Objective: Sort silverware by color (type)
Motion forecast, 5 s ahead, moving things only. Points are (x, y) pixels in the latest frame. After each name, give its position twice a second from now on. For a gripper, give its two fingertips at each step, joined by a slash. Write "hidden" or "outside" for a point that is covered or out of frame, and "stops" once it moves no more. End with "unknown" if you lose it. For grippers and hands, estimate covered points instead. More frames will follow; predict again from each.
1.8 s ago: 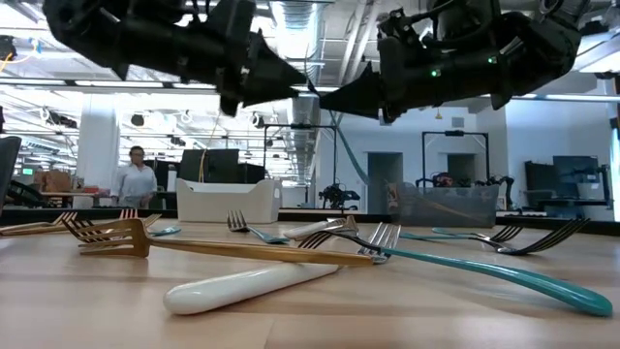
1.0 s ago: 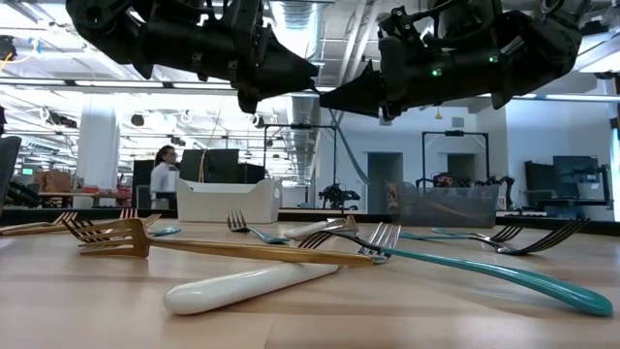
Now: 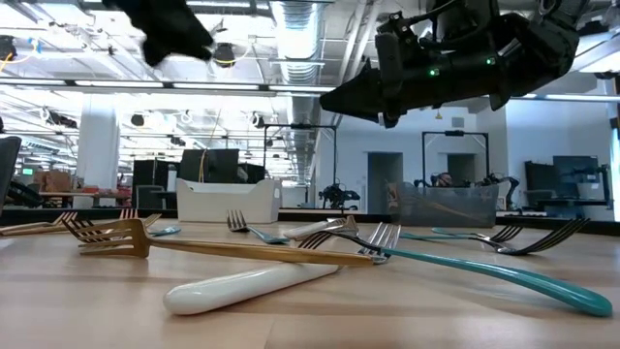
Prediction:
teal-handled fork: (184, 48) (77, 48) (34, 35) (20, 32) (7, 71) (4, 107) (5, 128) (6, 142) stops
robot's left gripper: (205, 51)/(206, 42) (121, 20)/(119, 3) (66, 35)/(60, 17) (37, 54)/(31, 36) (16, 85)/(12, 70) outside outside outside (121, 84)/(115, 66) (19, 107)/(2, 75) (121, 81)/(105, 57)
robot's right gripper: (320, 102)/(323, 107) (320, 103)/(323, 108) (320, 103)/(323, 108) (319, 100)/(323, 106) (320, 104)/(323, 110) (321, 105)/(324, 112) (320, 98)/(324, 105) (320, 99)/(324, 105) (318, 81)/(319, 90) (320, 95)/(321, 103) (321, 96)/(321, 104)

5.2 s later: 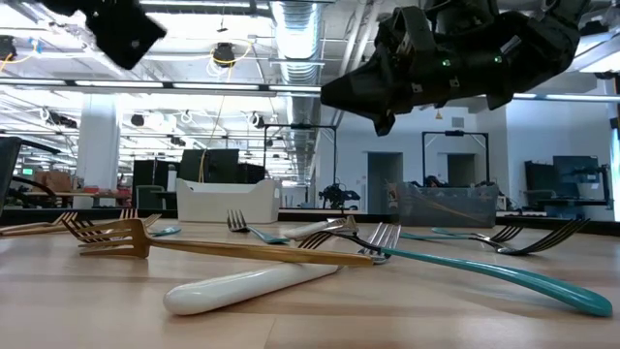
teal-handled fork: hidden hidden hidden hidden hidden hidden hidden hidden hidden (608, 257) (560, 247)
robot's left gripper: (164, 32)/outside (205, 84)/(202, 66) (232, 86)/(232, 70) (258, 93)/(261, 78) (264, 80)/(265, 63) (267, 73)/(262, 56) (269, 84)/(267, 68) (269, 90)/(266, 75) (265, 111)/(264, 97) (265, 110)/(265, 96) (262, 118)/(261, 103)
robot's right gripper: (322, 93)/(321, 101) (322, 96)/(322, 104) (376, 85)/(376, 95) (498, 130)/(499, 140) outside outside outside outside outside outside (608, 232)/(610, 227)

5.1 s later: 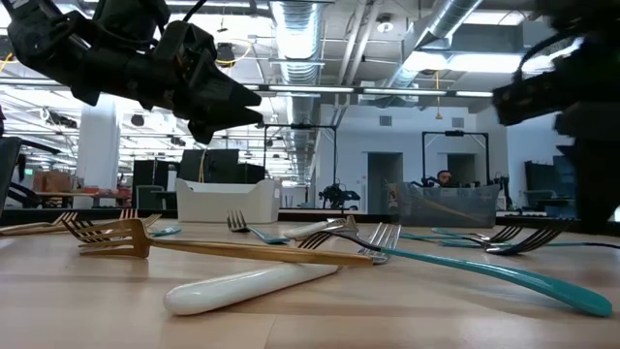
teal-handled fork: (547, 244) (531, 237) (490, 201) (360, 83) (288, 77) (282, 82) (171, 77) (71, 73) (20, 91) (5, 150) hidden
teal-handled fork: (480, 234) (469, 231) (458, 229) (447, 227) stops
teal-handled fork: (490, 240) (444, 237) (403, 233) (384, 232) (376, 232) stops
robot's left gripper: (262, 118)/(261, 104) (261, 117)/(260, 100) (260, 113)/(261, 98) (265, 94)/(265, 76) (269, 59)/(266, 39) (277, 46)/(275, 31) (260, 40)/(260, 38) (100, 34)/(98, 30) (19, 99)/(16, 94) (23, 122)/(11, 97) (93, 112)/(84, 93)
robot's right gripper: (594, 231)/(595, 224) (599, 266)/(588, 258) (496, 202)/(495, 202) (354, 77)/(354, 78) (282, 78)/(282, 79) (275, 70)/(276, 72) (287, 75)/(291, 82) (343, 92)/(348, 96) (369, 131)/(375, 134) (402, 168)/(415, 171) (441, 225)/(462, 222)

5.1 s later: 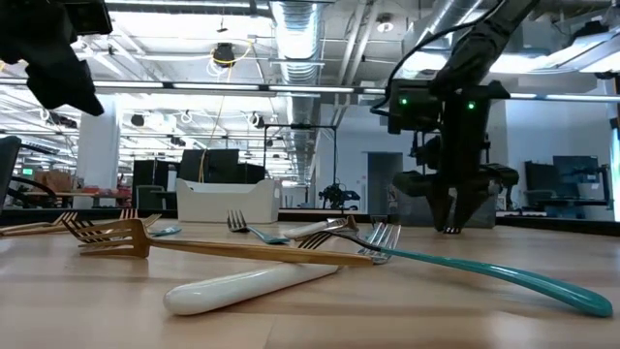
teal-handled fork: (448, 229) (429, 218) (381, 167) (323, 89) (321, 62) (319, 35) (248, 19) (132, 10) (41, 25) (8, 56) hidden
robot's left gripper: (101, 111)/(92, 94) (139, 95)/(137, 79) (195, 103)/(193, 87) (250, 81)/(247, 68) (273, 28)/(262, 13) (304, 7)/outside (298, 2)/(298, 2) (206, 80)/(206, 80) outside outside (88, 125)/(80, 113)
robot's right gripper: (443, 233)/(463, 230) (443, 239)/(444, 239) (368, 170)/(369, 171) (312, 81)/(312, 82) (307, 28)/(306, 29) (309, 19)/(309, 20) (309, 18)/(308, 26) (315, 95)/(325, 108) (323, 114)/(332, 125) (328, 125)/(334, 134) (370, 176)/(381, 182)

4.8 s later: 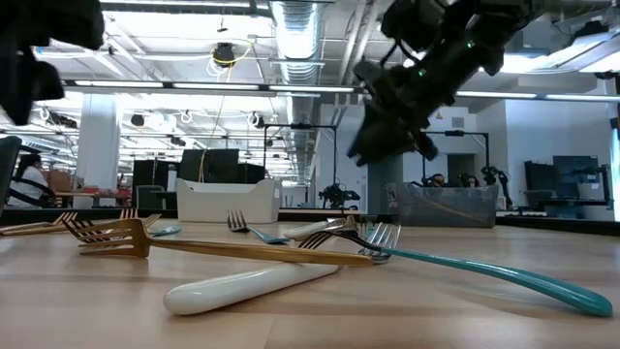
teal-handled fork: (363, 231) (363, 231) (363, 231) (365, 230) (367, 228) (362, 212) (327, 136) (298, 72) (293, 58) (292, 56) (292, 69)
teal-handled fork: (254, 230) (254, 230) (254, 230) (250, 230) (243, 230) (236, 230) (227, 230) (220, 230) stops
white-handled fork: (321, 228) (321, 228) (321, 228) (312, 228) (297, 228) (285, 229) (281, 228) stops
robot's left gripper: (22, 122)/(6, 101) (135, 116)/(132, 108) (144, 113)/(142, 106) (158, 105)/(159, 100) (167, 96)/(170, 93) (176, 113)/(180, 108) (216, 106)/(216, 94) (231, 69)/(230, 54) (261, 48)/(259, 31) (285, 47)/(286, 36) (286, 49)/(286, 49)
robot's right gripper: (346, 153)/(355, 162) (377, 201)/(389, 206) (367, 227)/(386, 233) (359, 203)/(375, 211) (355, 231)/(369, 237) (362, 230)/(362, 230) (319, 146)/(320, 146) (285, 56)/(285, 57) (284, 47)/(284, 47) (284, 49)/(284, 49) (284, 55)/(286, 62)

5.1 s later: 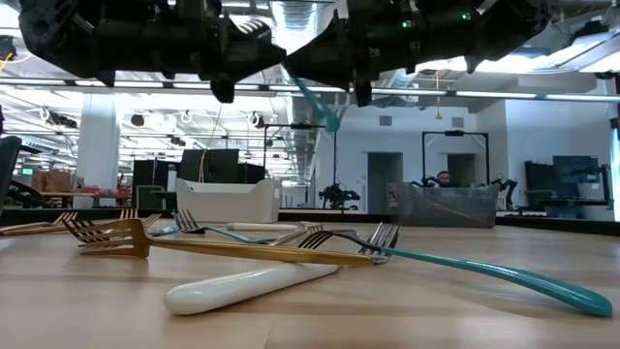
teal-handled fork: (292, 72) (268, 89) (245, 106) (191, 103) (71, 81) hidden hidden hidden hidden hidden hidden
robot's left gripper: (286, 56)/(286, 56) (283, 92)/(283, 92) (263, 99)/(263, 99) (210, 94)/(210, 94) (86, 71)/(86, 71) (3, 78)/outside (59, 120)/(49, 112) (175, 87)/(175, 84) (172, 96)/(172, 94) (167, 110)/(167, 108) (166, 111)/(166, 110)
robot's right gripper: (285, 60)/(288, 69) (295, 102)/(303, 111) (305, 123)/(312, 129) (310, 129)/(317, 135) (309, 127)/(315, 133) (309, 127)/(315, 134) (308, 126)/(315, 134) (270, 137)/(277, 144) (220, 212)/(233, 212) (210, 230)/(228, 229) (201, 226)/(217, 227)

